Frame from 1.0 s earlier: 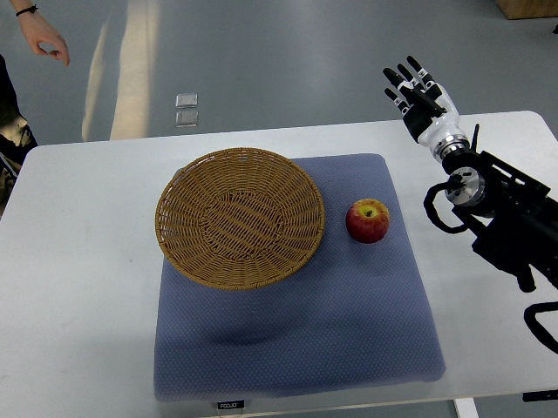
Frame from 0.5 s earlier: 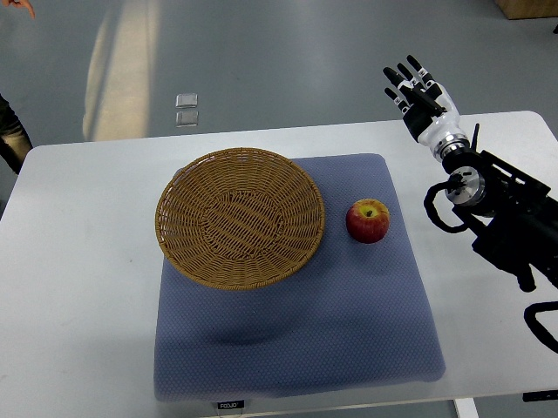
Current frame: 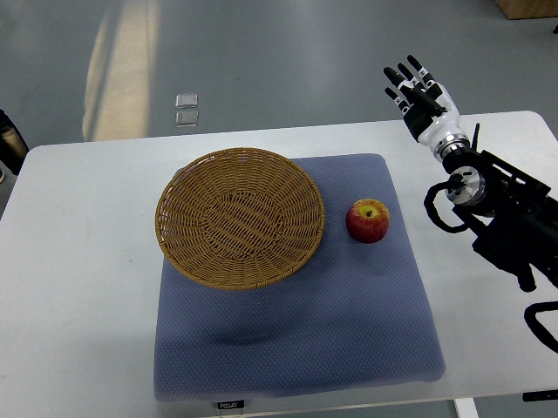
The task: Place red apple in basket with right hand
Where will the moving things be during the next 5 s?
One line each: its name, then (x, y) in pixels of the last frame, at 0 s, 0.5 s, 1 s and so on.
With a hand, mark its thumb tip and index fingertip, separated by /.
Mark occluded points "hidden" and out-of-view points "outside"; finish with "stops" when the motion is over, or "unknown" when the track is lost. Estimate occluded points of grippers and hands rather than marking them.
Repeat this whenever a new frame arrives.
red apple: (367, 221) (367, 221) (367, 221) (367, 221) (367, 221) (367, 221) (367, 221) (367, 221) (348, 181) (283, 167) (247, 206)
black and white robot hand: (387, 71)/(410, 57) (389, 69)/(412, 56) (410, 39)/(436, 10) (395, 81)/(387, 48) (378, 212)/(328, 167) (395, 235)/(344, 197) (381, 241)/(335, 208) (377, 241)/(342, 215) (359, 202)/(321, 176) (296, 189)/(255, 163) (260, 227)/(219, 202)

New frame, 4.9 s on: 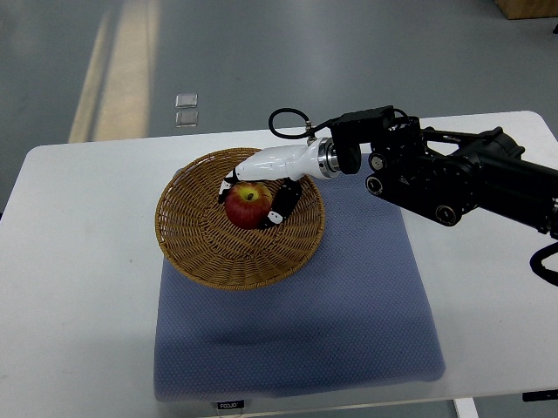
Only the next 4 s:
red apple: (248, 206) (242, 212) (237, 220) stops
black and white robot hand: (261, 226)/(220, 201) (253, 232)/(214, 206) (254, 236)/(205, 203) (255, 198)/(206, 151) (266, 101)/(246, 46) (317, 57)/(323, 22) (371, 63)/(391, 55) (380, 87)/(399, 82) (385, 91)/(405, 85)

